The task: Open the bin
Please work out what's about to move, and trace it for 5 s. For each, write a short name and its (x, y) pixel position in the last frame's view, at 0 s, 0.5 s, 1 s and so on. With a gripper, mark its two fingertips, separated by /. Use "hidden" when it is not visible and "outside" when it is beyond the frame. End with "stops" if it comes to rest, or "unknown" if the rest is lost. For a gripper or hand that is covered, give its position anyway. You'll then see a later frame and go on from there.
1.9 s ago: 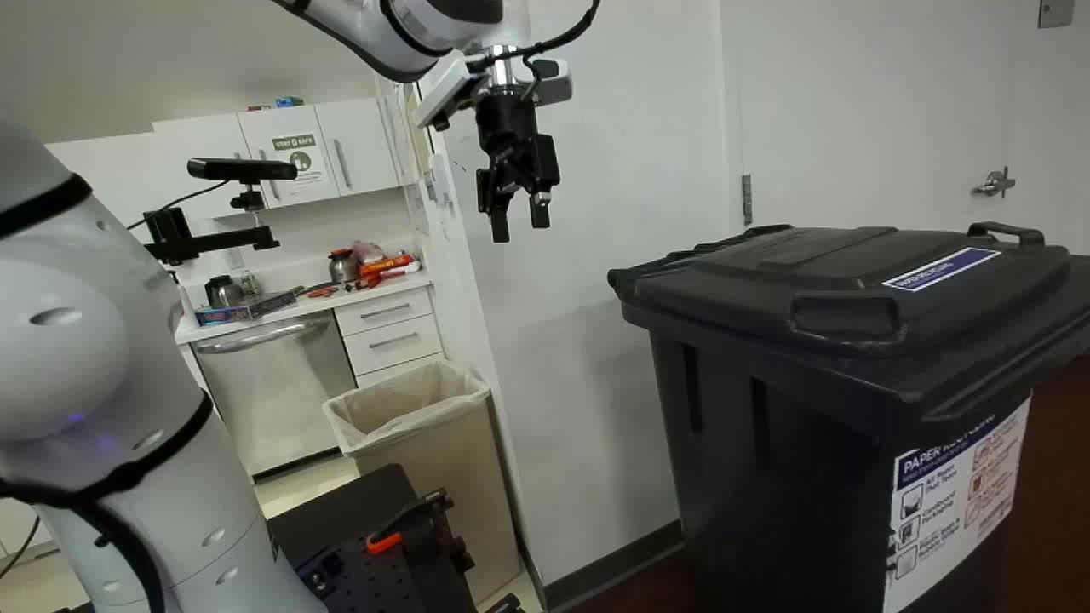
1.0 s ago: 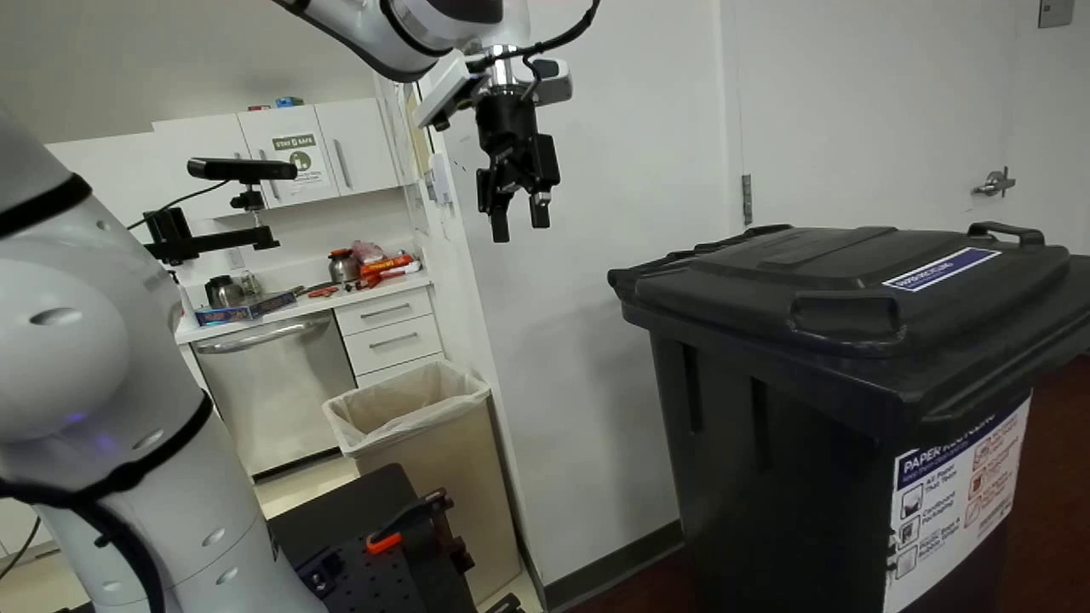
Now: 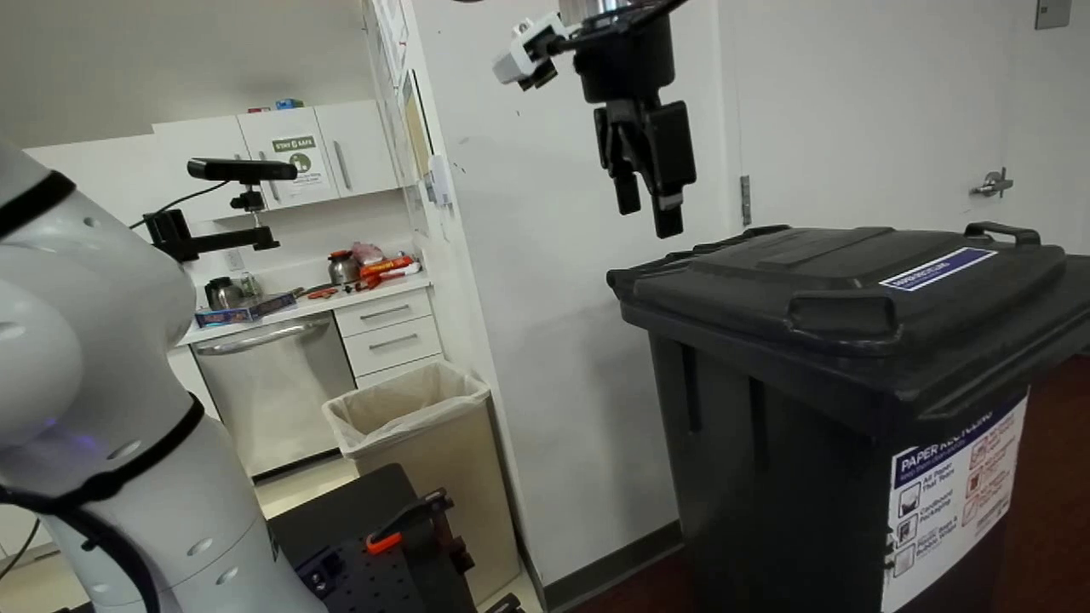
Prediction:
gripper: (670, 229)/(631, 210) (671, 235)/(633, 213) (754, 256)/(716, 200) (820, 272)/(779, 190) (815, 300)/(779, 214) (826, 303)/(796, 216) (839, 308)/(816, 222) (840, 314)/(817, 228) (840, 314)/(818, 228) (837, 316)/(816, 231) (849, 306)/(832, 225)

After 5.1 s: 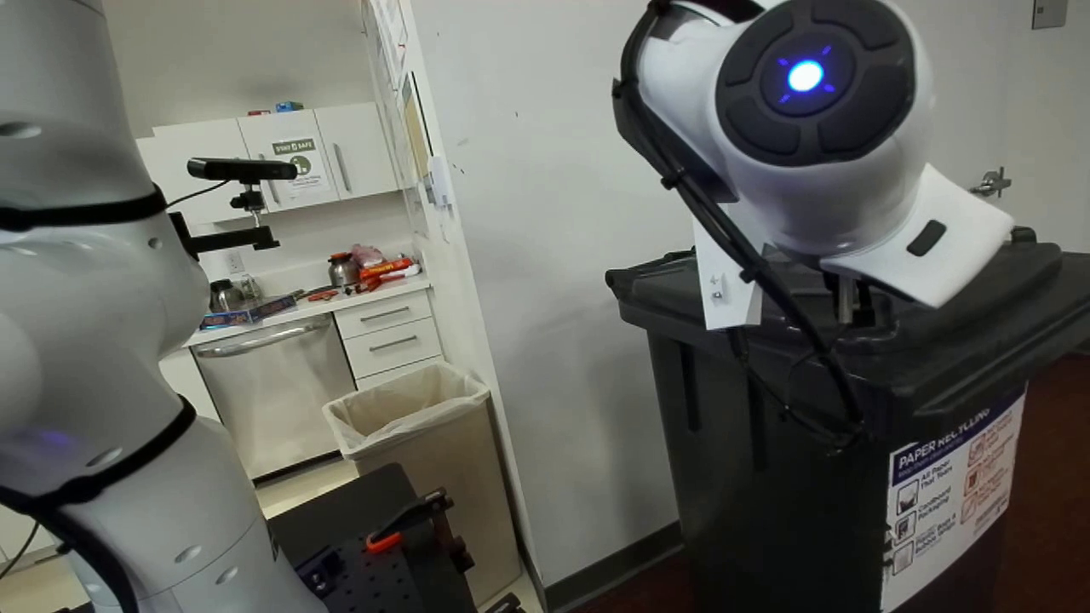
black bin lid: (846, 278) (846, 278) (846, 278) (846, 278) (845, 277) (841, 276) (833, 275) (829, 263) (826, 224) (813, 178) (791, 142)
gripper: (853, 304)/(836, 224) (878, 307)/(857, 229) (879, 310)/(859, 233) (867, 295)/(860, 216) (862, 308)/(857, 230) (847, 299)/(841, 241) (832, 298)/(830, 284) (825, 284)/(824, 275) (818, 225)/(816, 216) (798, 157)/(794, 149) (765, 87)/(760, 81)

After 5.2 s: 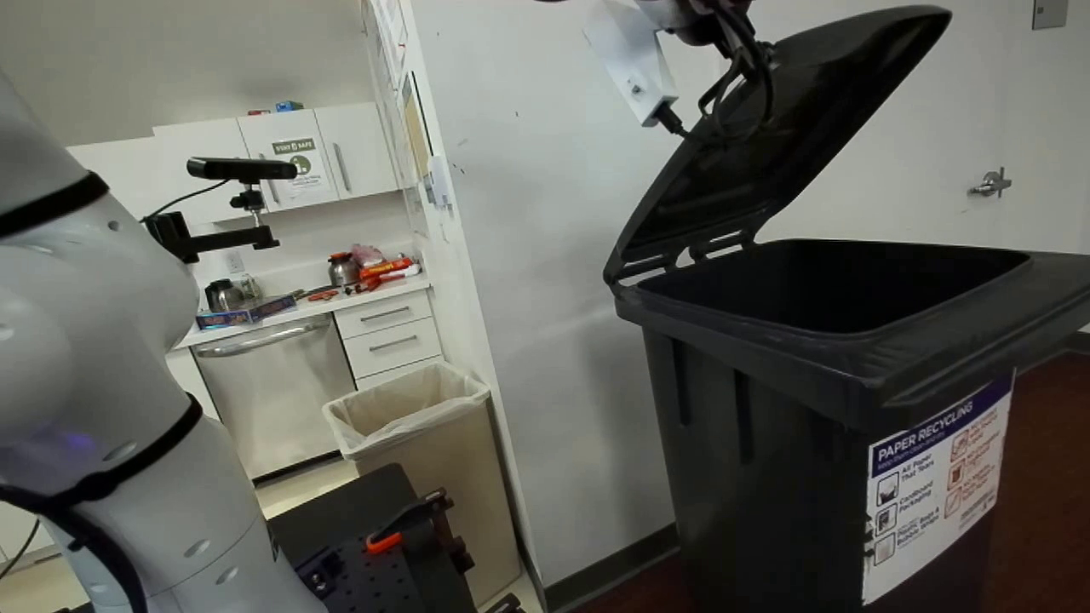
black bin lid: (782, 129) (776, 124) (771, 123) (739, 100) (712, 95) (697, 96) (683, 100) (671, 105) (663, 108) (656, 113) (646, 121)
gripper: (752, 67)/(747, 61) (744, 53)/(739, 48) (731, 52)/(726, 47) (686, 28)/(681, 25) (643, 17)/(638, 16) (626, 13)/(621, 14) (610, 14)/(606, 16) (596, 19)/(592, 22) (589, 17)/(585, 20) (572, 38)/(568, 41) (550, 67)/(546, 71)

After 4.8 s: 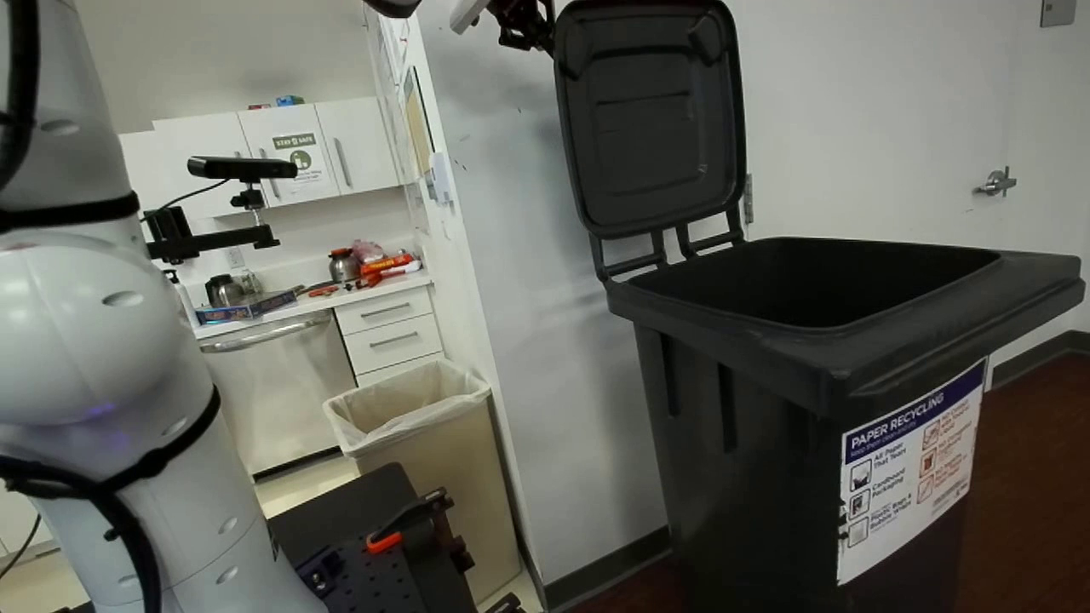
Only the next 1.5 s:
black bin lid: (649, 118) (642, 126) (635, 135) (628, 143)
gripper: (560, 53)/(556, 56) (542, 74)/(531, 85) (523, 52)/(489, 73) outside/(463, 16)

